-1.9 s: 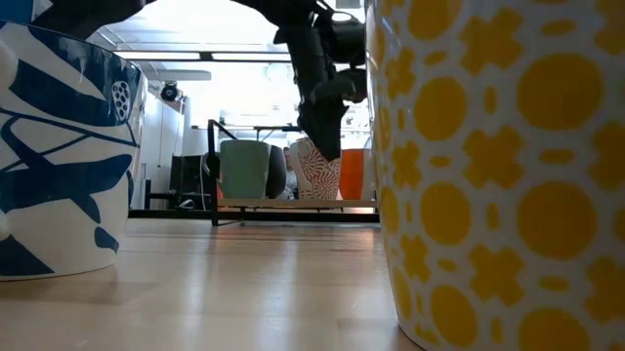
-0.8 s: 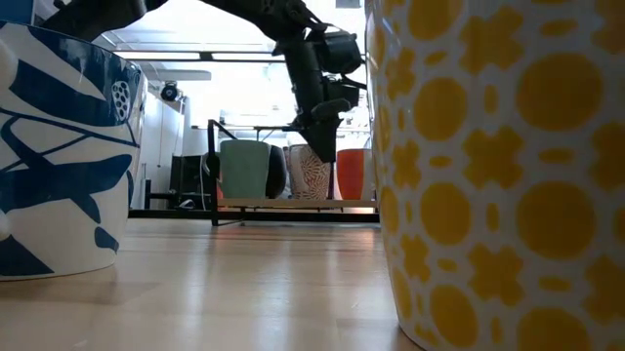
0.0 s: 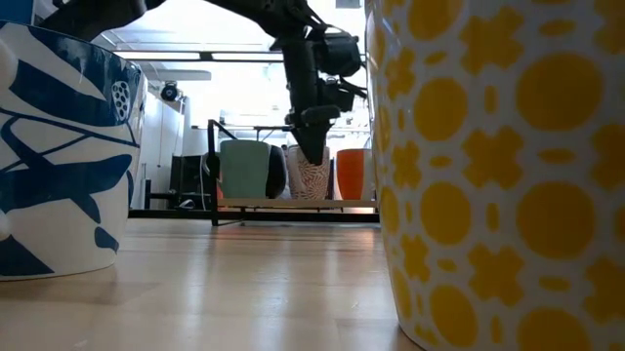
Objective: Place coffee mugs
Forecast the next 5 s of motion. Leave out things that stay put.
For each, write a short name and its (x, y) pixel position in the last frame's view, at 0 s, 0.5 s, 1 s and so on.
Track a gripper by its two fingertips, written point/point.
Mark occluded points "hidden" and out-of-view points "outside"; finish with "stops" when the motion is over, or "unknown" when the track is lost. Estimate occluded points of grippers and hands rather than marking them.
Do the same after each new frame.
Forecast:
robot's left gripper: (313, 162)/(318, 164) (320, 160)/(324, 163) (315, 164)/(320, 164) (292, 164)/(295, 167) (292, 163)/(296, 166) (300, 162)/(304, 165) (305, 162)/(310, 165) (293, 165)/(297, 166) (257, 157)/(260, 156) (216, 126)/(207, 116) (24, 89)/outside

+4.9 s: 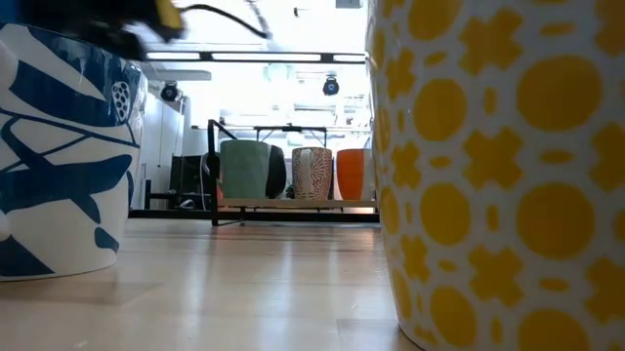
red and white lattice mug: hidden hidden hidden hidden hidden hidden hidden hidden (277, 78) (295, 78) (300, 76)
robot's left gripper: (69, 99)/(43, 88) outside outside outside outside outside outside (197, 109)/(197, 109) (267, 92)/(267, 92) (279, 93)/(279, 93) (285, 91)/(285, 91)
robot's right gripper: (454, 149)/(454, 150) (455, 146)/(456, 152) (455, 145)/(456, 154) (457, 143)/(458, 153) (461, 141)/(462, 152) (462, 141)/(462, 152) (462, 143)/(463, 153) (445, 120)/(445, 131) (399, 75)/(399, 80) (344, 79)/(345, 82) (328, 53)/(328, 61)

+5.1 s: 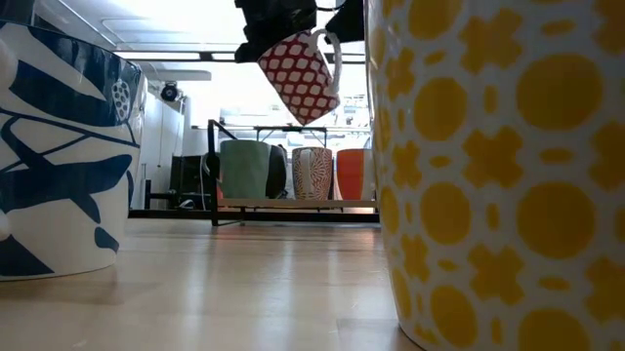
red and white lattice mug: (301, 76) (304, 74) (309, 73) (316, 74) (344, 70) (352, 60) (344, 59) (326, 91) (334, 121) (363, 129) hidden
robot's left gripper: (288, 90)/(288, 90) (294, 86)/(294, 86) (295, 85)/(295, 85) (292, 72)/(294, 70) (280, 17)/(282, 14) (235, 24)/(237, 22) (134, 55)/(135, 53) (88, 60)/(89, 58) (88, 59)/(89, 57) (90, 59)/(91, 58) (94, 59)/(95, 58)
robot's right gripper: (326, 48)/(326, 57) (327, 55)/(329, 63) (329, 61)/(330, 63) (328, 59)/(328, 61) (328, 60)/(328, 60) (322, 51)/(322, 51) (319, 51)/(319, 51) (273, 79)/(273, 79) (290, 126)/(290, 126) (342, 134)/(342, 134) (354, 105)/(354, 105)

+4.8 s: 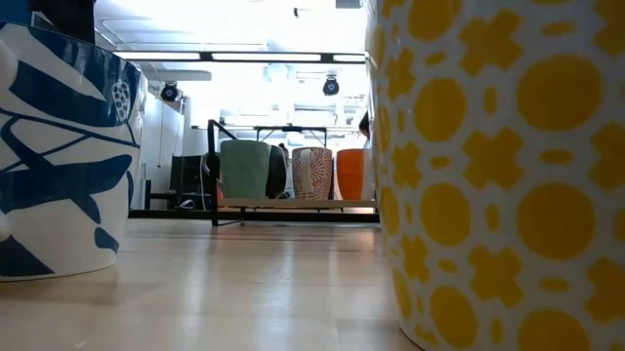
red and white lattice mug: hidden (358, 132) (344, 135) (326, 143) (310, 153) (301, 162) stops
robot's right gripper: (361, 140)/(361, 140) (342, 102)/(342, 102) (309, 111)/(309, 111) (296, 129)/(296, 129) (280, 142)/(280, 142) (268, 151)/(268, 151) (271, 160)/(271, 160) (269, 161)/(269, 161) (270, 165)/(271, 165) (269, 164)/(273, 166) (270, 169)/(273, 171)

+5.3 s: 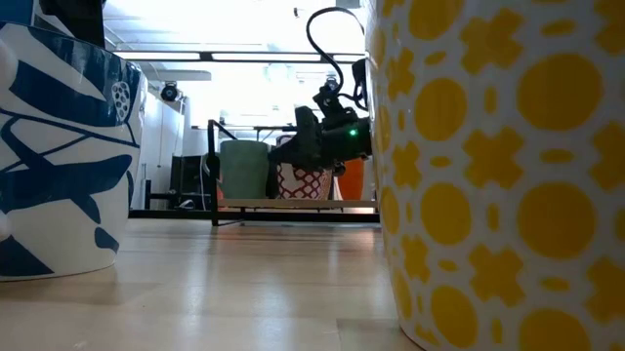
robot's left gripper: (102, 59)/(103, 57) (102, 59)/(103, 57) (102, 59)/(103, 57) (102, 59)/(103, 57) (102, 59)/(103, 57) (104, 58)/(104, 56) (105, 58)/(105, 56) (106, 57)/(107, 55) (141, 43)/(141, 40) (183, 39)/(183, 37) (186, 95)/(184, 92)
robot's right gripper: (269, 169)/(274, 171) (269, 167)/(274, 170) (270, 165)/(275, 167) (271, 166)/(276, 169) (274, 164)/(279, 167) (275, 167)/(280, 169) (288, 164)/(293, 166) (315, 152)/(319, 155) (362, 149)/(365, 158) (541, 123)/(538, 136) (529, 113)/(528, 123)

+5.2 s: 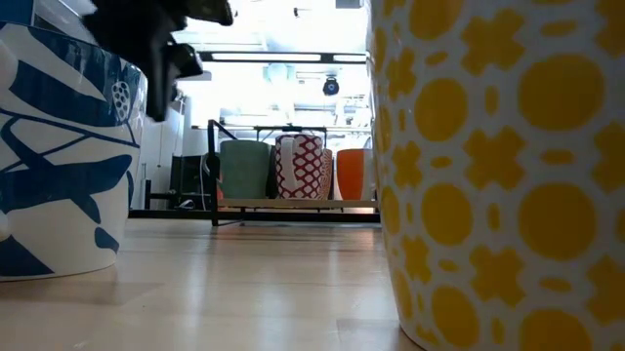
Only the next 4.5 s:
blue and white patterned mug: (57, 152) (57, 152) (57, 152) (57, 152) (62, 154) (154, 150) (295, 132) (345, 134) (361, 153) (362, 160)
robot's left gripper: (161, 122)/(157, 119) (132, 66)/(119, 52) (124, 72)/(80, 34) (131, 121)/(89, 99) (135, 194)/(92, 192) (194, 185)/(193, 185) (315, 130)/(315, 130) (359, 141)/(359, 141) (378, 159)/(378, 159) (374, 161)/(375, 161)
robot's right gripper: (523, 117)/(522, 126) (514, 122)/(514, 129) (502, 126)/(503, 132) (502, 127)/(504, 132) (503, 127)/(505, 133) (504, 127)/(505, 133) (500, 128)/(500, 133) (509, 134)/(508, 137) (606, 143)/(600, 144) (610, 139)/(606, 139)

